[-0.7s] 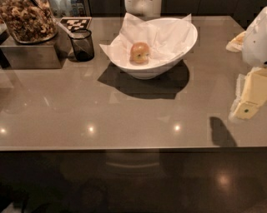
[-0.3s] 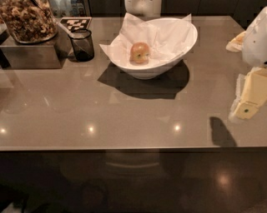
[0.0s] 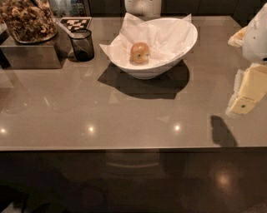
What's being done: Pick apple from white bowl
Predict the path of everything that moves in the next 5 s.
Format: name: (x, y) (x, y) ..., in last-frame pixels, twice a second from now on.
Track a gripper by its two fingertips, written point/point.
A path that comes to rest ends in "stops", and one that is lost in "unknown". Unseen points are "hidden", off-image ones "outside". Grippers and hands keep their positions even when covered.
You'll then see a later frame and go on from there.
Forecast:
robot gripper with yellow fingers: (229, 114)/(229, 43) (222, 88)/(240, 19) (215, 75)/(241, 7) (204, 68)/(233, 6) (183, 59)/(215, 13) (177, 52)/(201, 18) (171, 45)/(186, 23) (165, 46)/(179, 25) (146, 53)/(165, 23) (139, 54)/(155, 25) (139, 52)/(151, 27)

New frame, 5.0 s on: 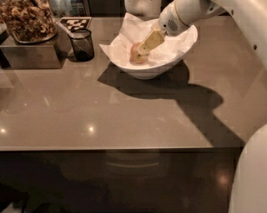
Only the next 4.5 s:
robot gripper with yellow fingers: (139, 52)/(151, 27) (136, 51)/(146, 31) (132, 55)/(143, 34) (130, 57)/(140, 36) (127, 56)/(137, 38) (125, 59)/(136, 40) (125, 59)/(135, 42) (127, 60)/(133, 45) (128, 60)/(134, 46) (129, 59)/(135, 45)

